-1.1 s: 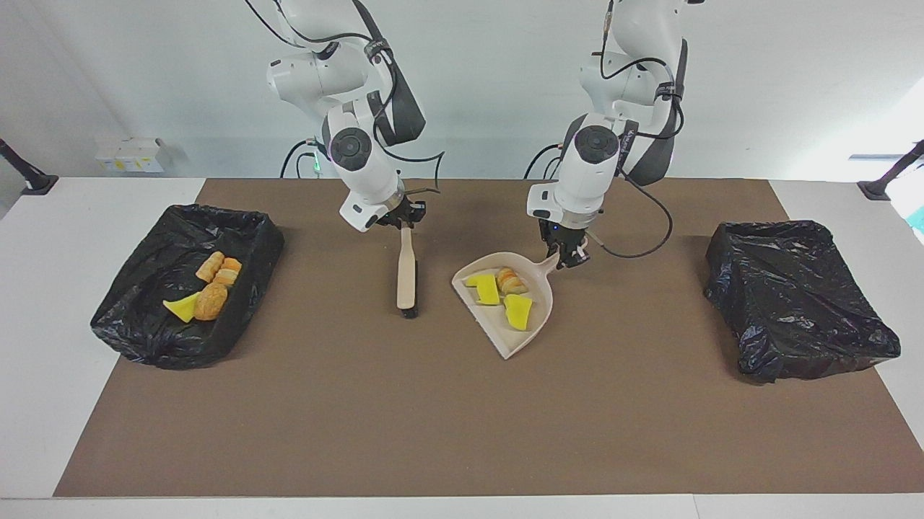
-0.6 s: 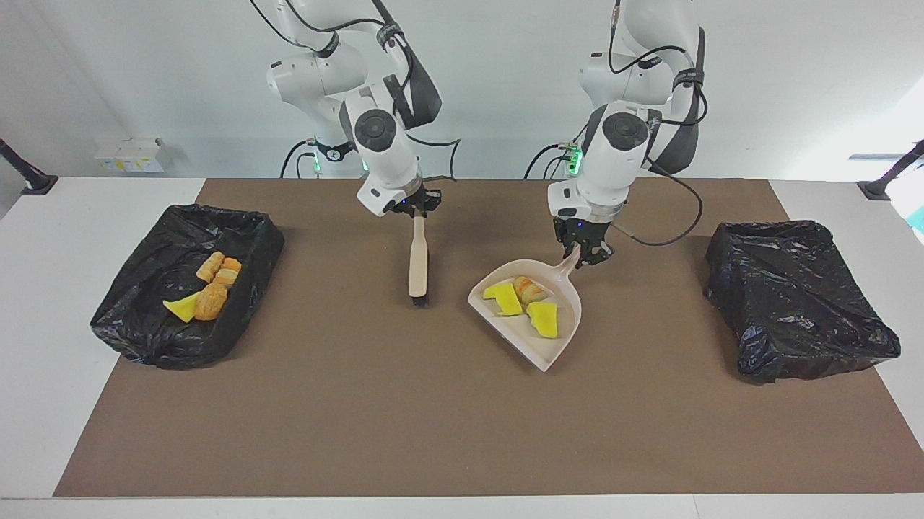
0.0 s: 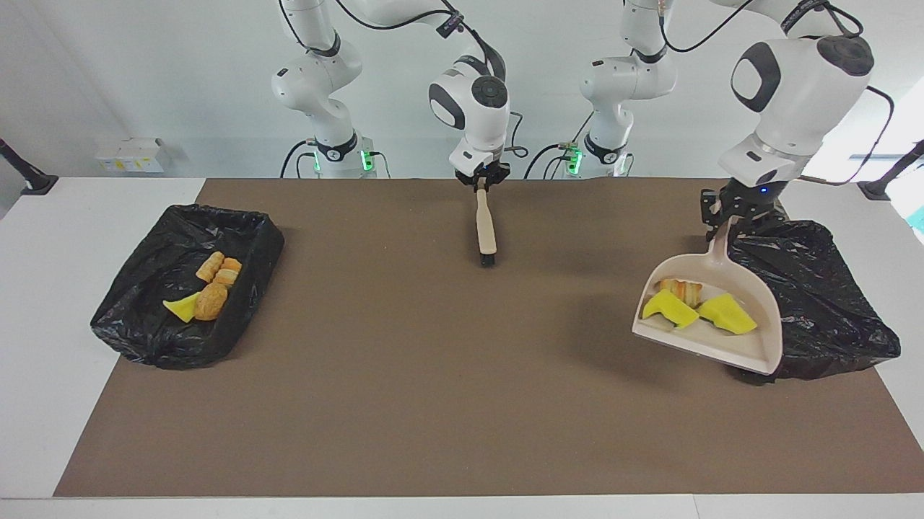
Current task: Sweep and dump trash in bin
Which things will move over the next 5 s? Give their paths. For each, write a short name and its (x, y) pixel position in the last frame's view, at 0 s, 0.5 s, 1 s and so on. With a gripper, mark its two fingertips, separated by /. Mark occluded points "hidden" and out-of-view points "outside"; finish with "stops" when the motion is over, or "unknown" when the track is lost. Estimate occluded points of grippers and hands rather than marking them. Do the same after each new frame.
beige dustpan: (710, 303) (833, 271) (862, 273) (872, 274) (881, 268) (871, 269) (777, 288) (665, 310) (563, 328) (504, 358) (488, 358)
jagged yellow sponge piece: (670, 308) (785, 268) (815, 266) (809, 276) (785, 278) (777, 268) hidden (781, 270) stops
broad yellow sponge piece: (728, 313) (849, 277) (887, 277) (882, 283) (853, 296) (832, 313) hidden (839, 320) stops
small bread roll: (680, 293) (797, 257) (839, 255) (837, 264) (794, 266) (758, 261) hidden (761, 262) stops
robot's left gripper: (714, 240)/(730, 244) (834, 210)/(852, 214) (914, 209)/outside outside outside outside (823, 218)/(844, 225) (658, 236)/(676, 238) (546, 266)/(561, 267) (496, 301)/(510, 302) (479, 305)/(493, 306)
robot's right gripper: (476, 191)/(486, 191) (458, 187)/(492, 187) (415, 181)/(455, 177) (336, 184)/(381, 172) (260, 193)/(311, 183) (209, 197)/(262, 199) (205, 183)/(259, 186) (214, 182)/(267, 183) (218, 188)/(269, 190) (214, 191)/(265, 193) (216, 183)/(268, 185)

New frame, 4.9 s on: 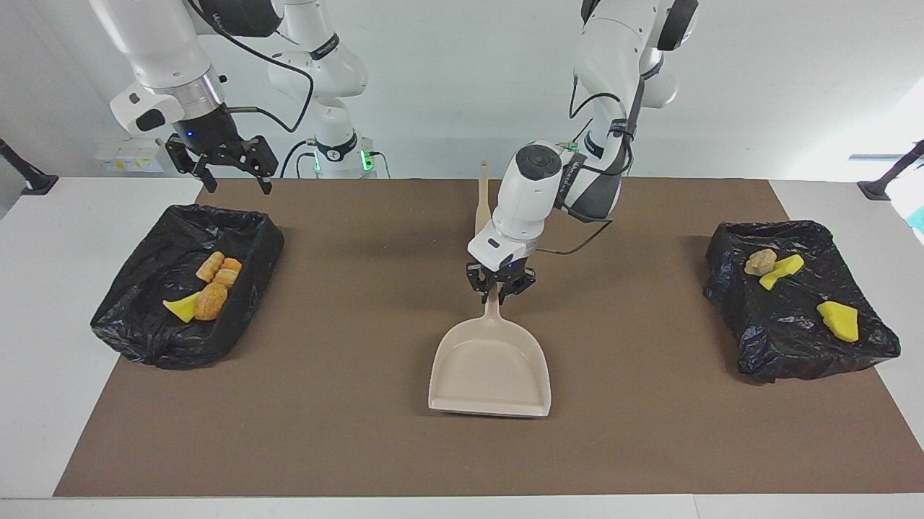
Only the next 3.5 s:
robot's left gripper: (482, 304)/(495, 305) (477, 305)/(492, 305) (474, 302)/(515, 303) (539, 290)/(582, 289) (630, 243)/(676, 245) (684, 215)/(732, 219) (718, 186)/(769, 191) (719, 177)/(771, 183)

